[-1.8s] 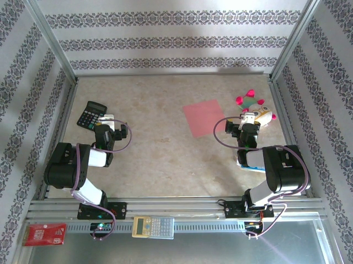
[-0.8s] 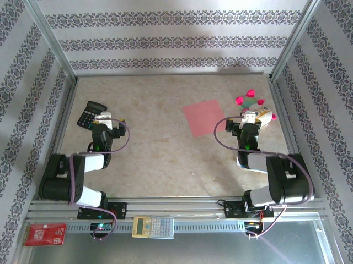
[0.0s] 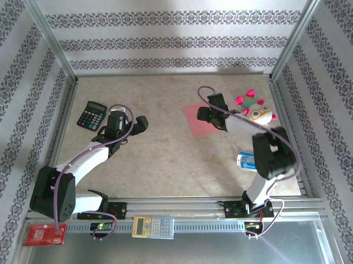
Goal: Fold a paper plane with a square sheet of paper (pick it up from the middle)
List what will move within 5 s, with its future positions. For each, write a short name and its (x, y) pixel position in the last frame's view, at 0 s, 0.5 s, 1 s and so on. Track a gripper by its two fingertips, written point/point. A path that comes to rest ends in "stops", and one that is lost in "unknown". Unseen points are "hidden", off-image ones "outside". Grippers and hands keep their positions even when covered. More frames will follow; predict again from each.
pink square paper sheet: (204, 118) (198, 120) (189, 126) (175, 136) (165, 142) (165, 142) (165, 142) (165, 142) (166, 142) (167, 142) (180, 139)
robot's left gripper: (128, 126)/(144, 120) (128, 131)/(145, 126) (115, 136)/(133, 130) (126, 139)/(144, 135) (153, 136)/(171, 142) (157, 138)/(174, 144) (157, 140)/(174, 146) (157, 140)/(174, 147) (157, 140)/(173, 147) (160, 142)/(171, 146) (175, 145)/(177, 145)
robot's right gripper: (202, 114)/(214, 116) (197, 120)/(207, 122) (175, 135)/(184, 132) (171, 136)/(180, 133) (209, 125)/(225, 129) stops

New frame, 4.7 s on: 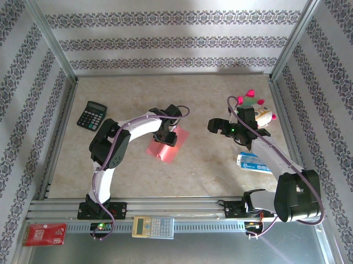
pink square paper sheet: (168, 141) (188, 138) (181, 145) (176, 149) (175, 150) (177, 151) stops
robot's left gripper: (164, 143)/(171, 145) (185, 140)/(187, 140) (177, 146)/(179, 145) (169, 151)/(173, 150) (167, 151)/(173, 150) (167, 151)/(175, 152) stops
robot's right gripper: (210, 125)/(226, 129) (213, 124)/(229, 128) (200, 129)/(216, 131) (195, 136)/(211, 137) (193, 138)/(208, 139) (192, 138)/(208, 140) (188, 138)/(196, 141) (186, 142)/(193, 145) (186, 141)/(193, 145) (183, 138)/(188, 141) (185, 140)/(190, 142)

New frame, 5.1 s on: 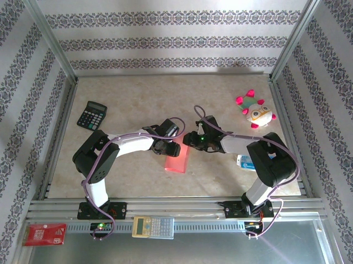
robot's left gripper: (168, 151)/(176, 153) (167, 151)/(178, 154) (167, 151)/(179, 155) (167, 151)/(179, 155) (167, 151)/(179, 155) (166, 152)/(178, 155) (160, 150)/(173, 150) (153, 146)/(166, 143) (160, 150)/(172, 147) (169, 153)/(180, 151) (170, 152)/(181, 152)
robot's right gripper: (184, 142)/(189, 144) (183, 143)/(188, 146) (186, 138)/(191, 140) (184, 142)/(190, 144) (184, 142)/(188, 144) (186, 142)/(186, 142) (183, 138)/(183, 138) (177, 133)/(177, 133) (179, 131)/(179, 131) (182, 135)/(182, 135) (189, 134)/(191, 136)

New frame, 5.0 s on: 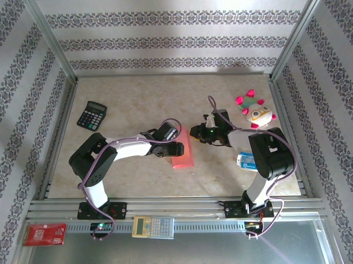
robot's right gripper: (189, 134)/(191, 136) (185, 138)/(187, 139) (184, 143)/(185, 144) (185, 144)/(186, 144) (187, 136)/(190, 137) (186, 146)/(191, 147) (187, 147)/(192, 149) (187, 147)/(191, 149) (188, 147)/(191, 150) (191, 145)/(195, 147) (185, 142)/(190, 144)

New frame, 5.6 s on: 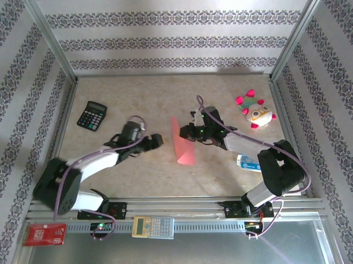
pink square paper sheet: (183, 141) (161, 138) (163, 153) (160, 155) (160, 155) (160, 155) (160, 155) (167, 153) (180, 148) (173, 152) (171, 152)
robot's left gripper: (150, 145)/(162, 141) (130, 136)/(143, 129) (151, 150)/(168, 148) (149, 151)/(168, 150) (149, 153)/(167, 152) (149, 153)/(166, 153) (151, 153)/(165, 153) (164, 152)/(168, 152) (174, 139)/(177, 137) (165, 150)/(168, 148) (164, 151)/(168, 149)
robot's right gripper: (178, 134)/(178, 134) (175, 132)/(175, 132) (178, 151)/(179, 152) (188, 144)/(194, 147) (191, 145)/(196, 148) (192, 144)/(197, 147) (193, 143)/(197, 146) (195, 142)/(200, 146) (200, 126)/(205, 129) (185, 141)/(191, 142) (175, 144)/(179, 145)

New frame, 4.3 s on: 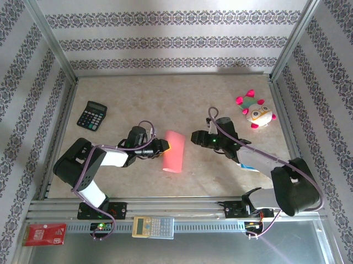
robot's left gripper: (169, 149)/(171, 147) (164, 151)/(168, 148) (162, 151)/(167, 149) stops
robot's right gripper: (191, 137)/(196, 138) (178, 146)/(183, 147) (174, 142)/(176, 143) (173, 143)/(177, 144) (181, 139)/(185, 140) (184, 142)/(187, 143) (186, 142)/(190, 143) (187, 143)/(190, 144) (181, 154)/(182, 155) (180, 155)/(182, 156) (179, 156)/(180, 157)

